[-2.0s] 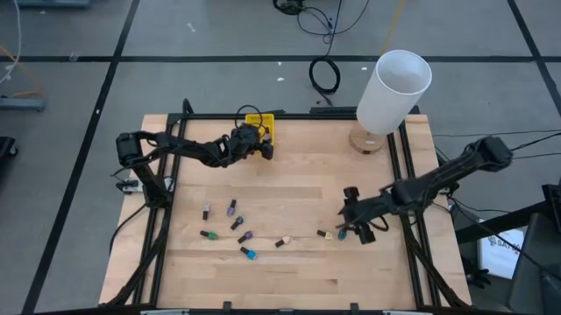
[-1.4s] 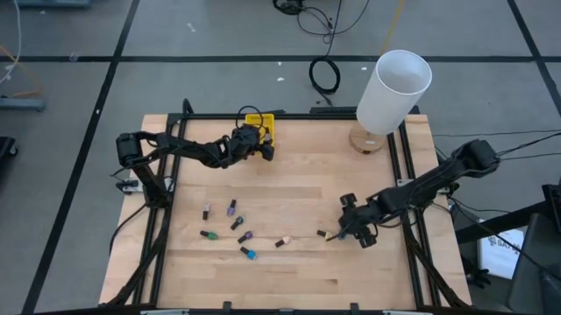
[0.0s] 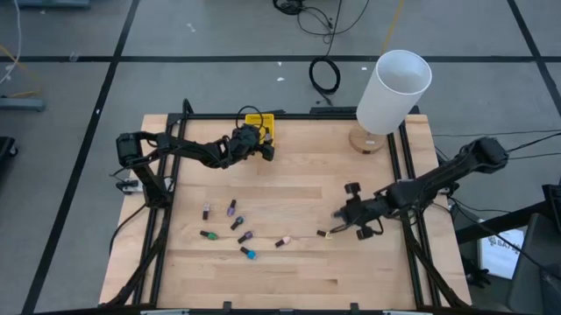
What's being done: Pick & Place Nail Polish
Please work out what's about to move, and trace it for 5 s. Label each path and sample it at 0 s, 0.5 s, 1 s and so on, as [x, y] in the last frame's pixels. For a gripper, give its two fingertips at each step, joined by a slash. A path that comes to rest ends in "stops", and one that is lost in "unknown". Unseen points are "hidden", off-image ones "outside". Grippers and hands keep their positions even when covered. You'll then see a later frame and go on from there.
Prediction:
teal nail polish bottle: [338, 214] [325, 181] [326, 177] [326, 181] stops
robot's left gripper: [262, 134]/[273, 140] [278, 135]/[288, 145] [303, 158]/[305, 176] [315, 166]/[317, 184] [329, 173]/[330, 191] stops
robot's right gripper: [342, 216]/[342, 213] [327, 184]/[327, 181] [324, 176]/[325, 173] [324, 184]/[323, 181] stops

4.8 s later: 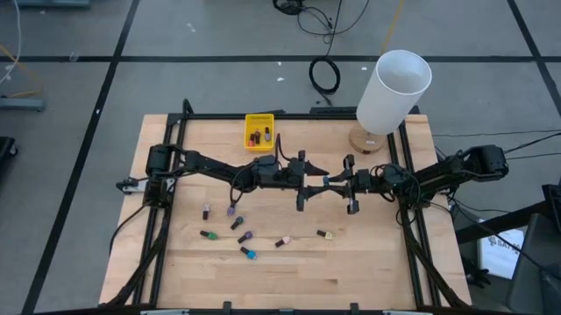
teal nail polish bottle: [326, 182] [326, 182] [326, 181] [326, 181] [326, 180] [314, 156] [272, 129] hidden hidden hidden [264, 140]
robot's left gripper: [330, 174]/[330, 188] [330, 173]/[330, 187] [330, 172]/[331, 186] [330, 174]/[330, 185] [330, 175]/[330, 181] [316, 151]/[318, 157] [272, 125]/[276, 127] [260, 124]/[264, 126] [255, 126]/[265, 131] [257, 129]/[268, 135] [259, 132]/[270, 138]
robot's right gripper: [323, 185]/[323, 182] [323, 185]/[323, 181] [323, 184]/[323, 181] [323, 184]/[323, 181] [323, 185]/[323, 180] [321, 190]/[321, 176] [321, 191]/[321, 177] [320, 187]/[322, 173] [320, 188]/[322, 174] [318, 224]/[318, 209] [320, 241]/[319, 229]

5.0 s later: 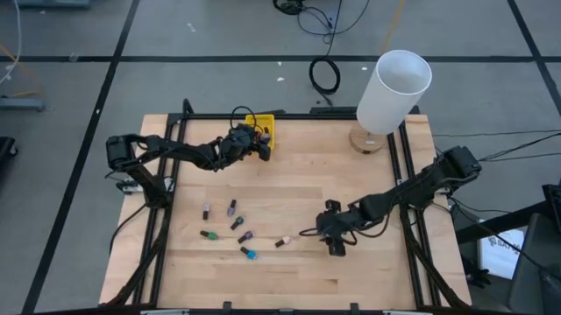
robot's left gripper: [259, 132]/[270, 138] [259, 132]/[270, 138] [259, 132]/[270, 138] [266, 137]/[276, 143] [290, 158]/[293, 173] [320, 175]/[320, 191] [325, 177]/[325, 194] [325, 184]/[325, 190] [320, 174]/[320, 180] [288, 141]/[290, 145] [262, 135]/[266, 137]
robot's right gripper: [320, 241]/[319, 229] [321, 240]/[321, 229] [322, 232]/[322, 229] [314, 214]/[314, 211] [312, 178]/[312, 175] [313, 181]/[313, 178] [313, 185]/[313, 182] [313, 185]/[313, 182] [315, 187]/[317, 171] [329, 178]/[333, 161] [332, 176]/[336, 159]

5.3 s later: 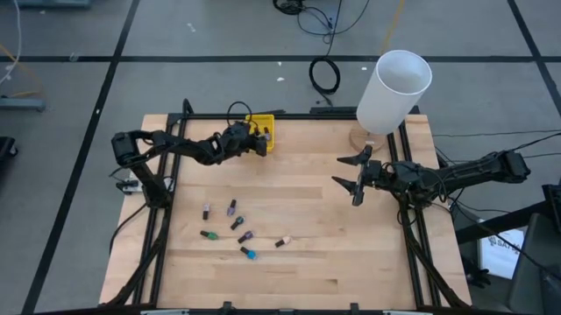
robot's left gripper: [260, 136]/[265, 137] [257, 134]/[270, 139] [267, 131]/[277, 136] [282, 131]/[285, 144] [256, 181]/[258, 197] [275, 198]/[276, 213] stops
robot's right gripper: [332, 176]/[336, 160] [330, 182]/[333, 165] [303, 228]/[299, 212] [295, 244]/[289, 229] [309, 223]/[306, 207] [322, 193]/[324, 176] [330, 184]/[333, 166] [334, 183]/[337, 166] [336, 182]/[339, 165] [343, 180]/[346, 164] [344, 180]/[346, 164]

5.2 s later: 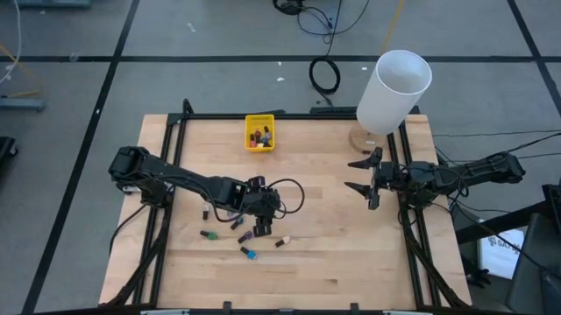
pale pink nail polish bottle: [283, 242] [283, 242] [283, 242] [283, 242] [283, 242] hidden hidden hidden hidden [292, 239] [291, 214]
robot's left gripper: [274, 200]/[275, 215] [274, 200]/[275, 215] [274, 200]/[275, 215] [261, 206]/[264, 220] [271, 228]/[274, 243] [275, 233]/[280, 246] [277, 234]/[282, 248] [273, 235]/[277, 246] [273, 240]/[274, 242] [286, 234]/[286, 236] [292, 213]/[292, 215]
robot's right gripper: [345, 182]/[347, 165] [346, 182]/[348, 165] [346, 182]/[348, 165] [346, 182]/[348, 165] [347, 180]/[349, 163] [345, 180]/[347, 163] [342, 180]/[344, 164] [341, 181]/[343, 165] [341, 181]/[343, 165] [341, 181]/[343, 165] [333, 186]/[335, 171]

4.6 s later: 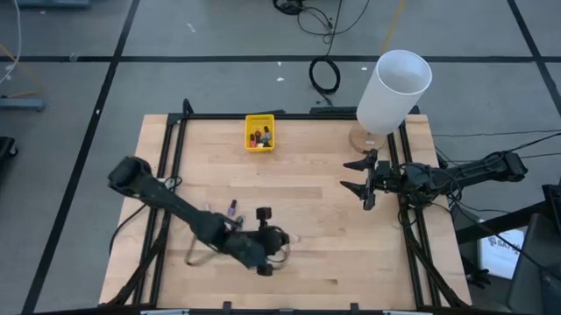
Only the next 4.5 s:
pale pink nail polish bottle: [292, 239] [291, 207] [289, 185] [289, 181] [289, 181] [289, 182] [289, 183] [290, 182] [289, 177] [288, 168]
robot's left gripper: [290, 237]/[290, 240] [292, 203]/[292, 205] [291, 187]/[290, 189] [290, 181]/[290, 184] [292, 185]/[291, 187] [292, 186]/[291, 189] [292, 183]/[290, 193] [293, 180]/[291, 191] [293, 184]/[292, 187] [290, 168]/[290, 171]
robot's right gripper: [341, 181]/[343, 165] [329, 187]/[331, 172] [307, 189]/[310, 173] [288, 191]/[291, 174] [288, 185]/[290, 170] [288, 186]/[289, 179] [288, 185]/[288, 179] [288, 185]/[288, 179] [288, 185]/[288, 179] [289, 181]/[292, 168]

